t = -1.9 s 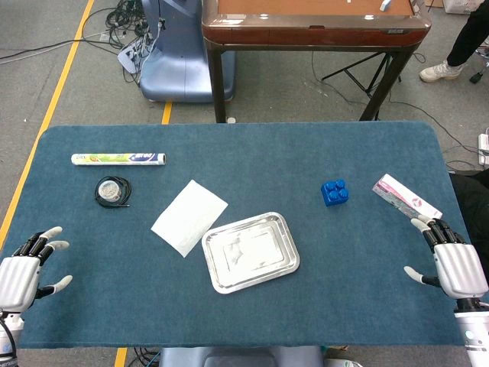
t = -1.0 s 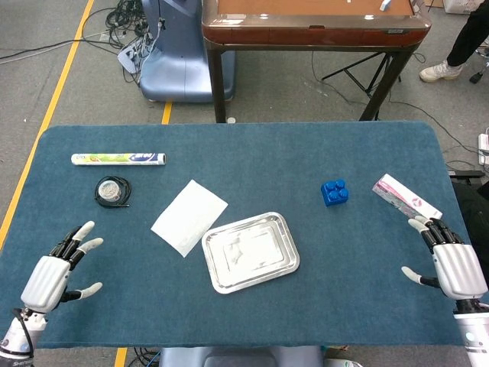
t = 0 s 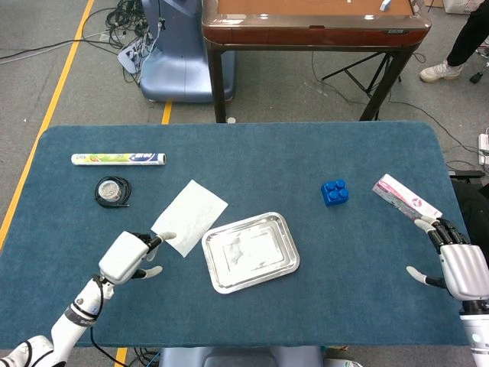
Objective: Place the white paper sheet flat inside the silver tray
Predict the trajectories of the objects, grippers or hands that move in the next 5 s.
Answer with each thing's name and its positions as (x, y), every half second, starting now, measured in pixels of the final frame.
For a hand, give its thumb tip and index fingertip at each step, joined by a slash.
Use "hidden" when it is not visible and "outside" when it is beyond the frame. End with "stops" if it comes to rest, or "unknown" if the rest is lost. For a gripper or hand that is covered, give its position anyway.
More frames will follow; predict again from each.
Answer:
left robot hand: (161, 268)/(175, 236) (174, 265)/(189, 237) (179, 260)/(194, 235) (177, 257)/(191, 233) (174, 254)/(187, 231) (172, 249)/(182, 229) (175, 243)/(182, 229) (177, 238)/(181, 230) (177, 236)/(179, 231) (175, 235)/(176, 230) (173, 236)/(173, 232)

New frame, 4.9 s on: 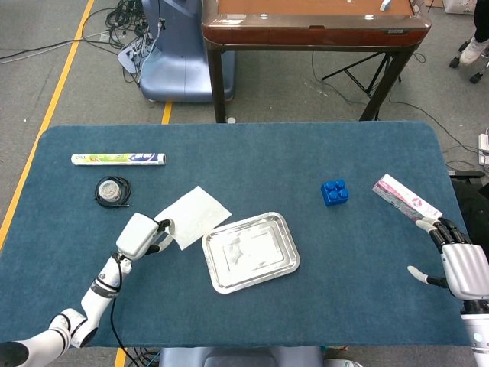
white paper sheet: (192, 217) (198, 237) (205, 251) (213, 260) (220, 264) (227, 262) (235, 258) (241, 256) (246, 253) (251, 251) (256, 250)
left robot hand: (172, 233)/(172, 229) (177, 248)/(178, 244) (183, 263)/(184, 259) (190, 273)/(192, 268) (198, 277)/(200, 272) (206, 275)/(208, 271) (213, 272)/(216, 267) (220, 271)/(223, 265) (223, 269)/(229, 261) (224, 270)/(234, 258) (227, 272)/(240, 256)
right robot hand: (408, 268)/(416, 222) (409, 267)/(418, 221) (414, 266)/(424, 220) (421, 264)/(434, 218) (426, 263)/(441, 217) (431, 263)/(447, 217) (435, 263)/(453, 217) (437, 262)/(456, 217) (440, 261)/(460, 216) (444, 260)/(466, 215) (451, 258)/(476, 213)

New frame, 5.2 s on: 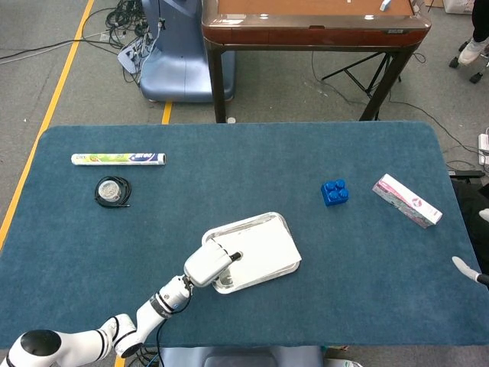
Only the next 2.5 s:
left robot hand: (228, 272)/(241, 256) (222, 267)/(234, 250) (215, 262)/(227, 246) (190, 252)/(201, 235) (119, 251)/(122, 226) (79, 272)/(74, 246)
right robot hand: (453, 258)/(479, 213) (452, 258)/(478, 213) (450, 258)/(475, 213) (445, 259)/(468, 214) (432, 260)/(450, 218) (417, 263)/(427, 223)

